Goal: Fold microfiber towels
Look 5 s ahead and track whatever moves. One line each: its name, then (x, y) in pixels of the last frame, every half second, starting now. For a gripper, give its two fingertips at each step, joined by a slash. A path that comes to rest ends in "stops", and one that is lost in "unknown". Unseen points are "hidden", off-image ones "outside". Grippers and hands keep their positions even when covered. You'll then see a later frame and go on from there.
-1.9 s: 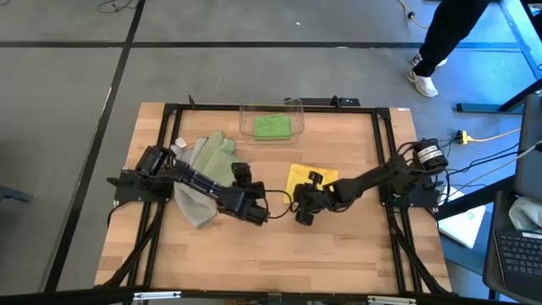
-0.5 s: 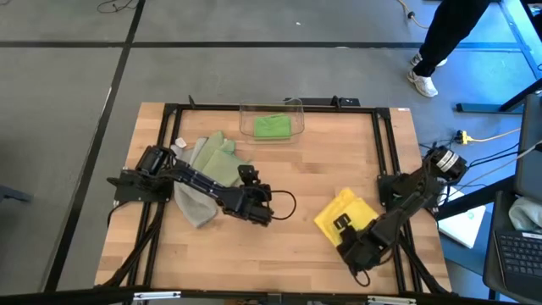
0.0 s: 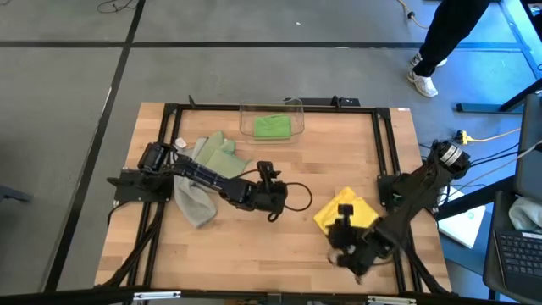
yellow microfiber towel: (346, 220) (346, 220) (346, 220) (346, 220) (333, 219) (323, 215) (321, 209) (318, 203) (316, 203) stops
robot's right gripper: (326, 234)/(326, 227) (351, 226)/(354, 220) (344, 222)/(347, 215) (342, 225)/(348, 214) (329, 228)/(324, 214) (317, 217)/(310, 206) (315, 221)/(319, 207) (316, 212)/(321, 200) (318, 213)/(312, 201) (317, 214)/(311, 201) (314, 226)/(314, 211)

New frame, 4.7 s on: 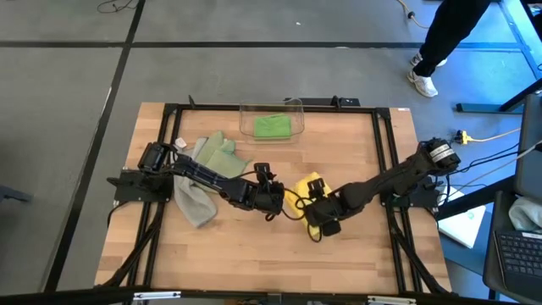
robot's left gripper: (276, 175)/(277, 184) (288, 183)/(288, 193) (296, 186)/(291, 194) (307, 187)/(301, 193) (302, 185)/(296, 191) (302, 188)/(296, 194) (306, 186)/(301, 192) (304, 189)/(303, 190) (302, 190)/(302, 190) stops
robot's right gripper: (314, 215)/(310, 201) (329, 231)/(329, 216) (336, 237)/(335, 221) (338, 226)/(339, 211) (342, 225)/(343, 210) (339, 223)/(341, 209) (331, 231)/(331, 217) (330, 231)/(331, 216) (330, 230)/(331, 215) (330, 230)/(331, 215) (324, 228)/(324, 215)

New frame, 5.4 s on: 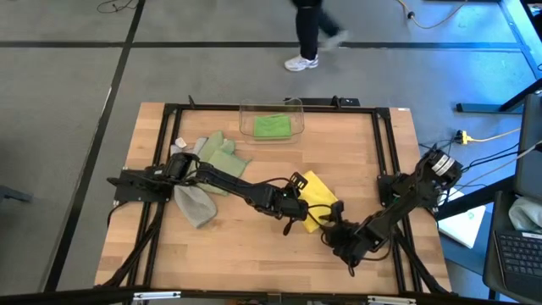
yellow microfiber towel: (314, 202) (314, 202) (314, 202) (311, 202) (307, 205) (306, 204) (305, 205) (304, 205) (299, 204) (298, 200) (297, 199)
robot's left gripper: (298, 190)/(298, 190) (298, 191)/(298, 191) (297, 192)/(297, 192) (297, 192)/(297, 192) (295, 190)/(295, 190) (292, 186)/(292, 186) (285, 192)/(285, 192) (284, 201)/(284, 201) (277, 200)/(277, 200) (277, 193)/(277, 193) (281, 194)/(281, 194)
robot's right gripper: (320, 227)/(319, 218) (318, 227)/(318, 218) (319, 225)/(319, 221) (315, 221)/(315, 220) (311, 215)/(311, 215) (308, 221)/(308, 220) (306, 231)/(306, 230) (308, 232)/(307, 230) (308, 238)/(306, 233) (313, 229)/(312, 223) (328, 214)/(327, 207)

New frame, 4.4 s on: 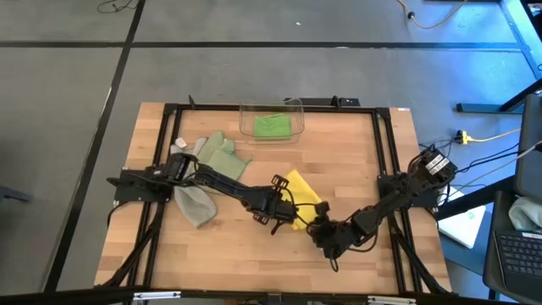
robot's left gripper: (276, 195)/(276, 195) (282, 197)/(282, 197) (277, 184)/(277, 184) (274, 194)/(274, 194) (270, 196)/(270, 196) (272, 193)/(270, 200) (293, 211)/(289, 219) (292, 189)/(290, 197) (291, 191)/(289, 199) (291, 191)/(288, 199) (296, 197)/(292, 205)
robot's right gripper: (311, 231)/(309, 225) (327, 216)/(327, 210) (321, 215)/(321, 207) (311, 218)/(310, 210) (308, 222)/(306, 214) (308, 224)/(307, 217) (313, 218)/(312, 212) (310, 218)/(309, 212) (309, 217)/(307, 211) (307, 214)/(307, 213) (308, 211)/(308, 211)

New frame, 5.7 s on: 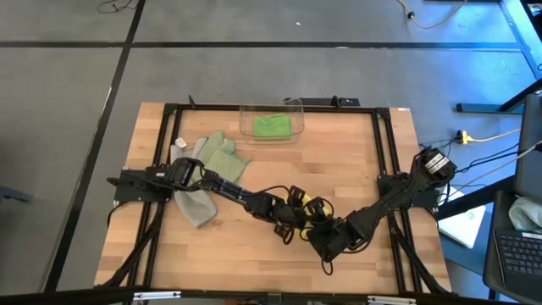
yellow microfiber towel: (304, 212) (300, 213) (296, 213) (292, 214) (297, 221) (301, 228) (299, 237) (287, 238) (272, 237) (263, 238) (265, 237)
robot's left gripper: (302, 209)/(298, 217) (307, 214)/(303, 222) (301, 203)/(298, 210) (276, 194)/(276, 201) (262, 187)/(263, 193) (258, 188)/(260, 195) (276, 205)/(275, 212) (270, 197)/(271, 204) (256, 192)/(259, 199) (249, 195)/(253, 202) (260, 214)/(261, 222)
robot's right gripper: (307, 217)/(307, 217) (309, 224)/(309, 223) (303, 223)/(302, 223) (299, 218)/(299, 218) (307, 228)/(306, 227) (315, 236)/(315, 236) (316, 246)/(316, 246) (300, 242)/(300, 242) (288, 237)/(288, 237) (280, 240)/(279, 240) (281, 238)/(281, 238)

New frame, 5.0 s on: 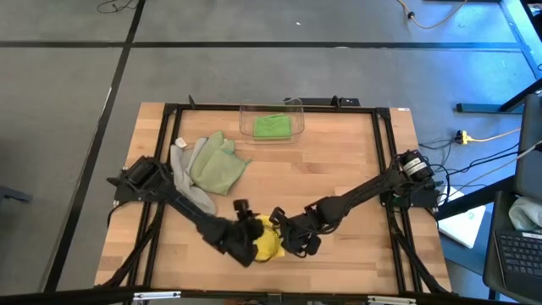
yellow microfiber towel: (265, 237) (267, 236) (267, 236) (267, 238) (269, 240) (278, 241) (286, 241) (294, 238) (299, 239) stops
robot's left gripper: (260, 214)/(261, 222) (259, 221)/(258, 229) (256, 225)/(255, 233) (263, 230)/(262, 238) (273, 232)/(271, 239) (283, 237)/(281, 244) (301, 232)/(300, 239) (306, 230)/(305, 238) (308, 223)/(308, 231) (313, 216)/(312, 224) (311, 206)/(309, 214)
robot's right gripper: (281, 238)/(281, 238) (283, 238)/(282, 237) (283, 238)/(282, 237) (279, 239)/(279, 239) (280, 240)/(280, 239) (285, 241)/(284, 241) (303, 240)/(302, 240) (308, 234)/(307, 234) (314, 235)/(308, 225) (337, 238)/(340, 225) (335, 242)/(344, 236)

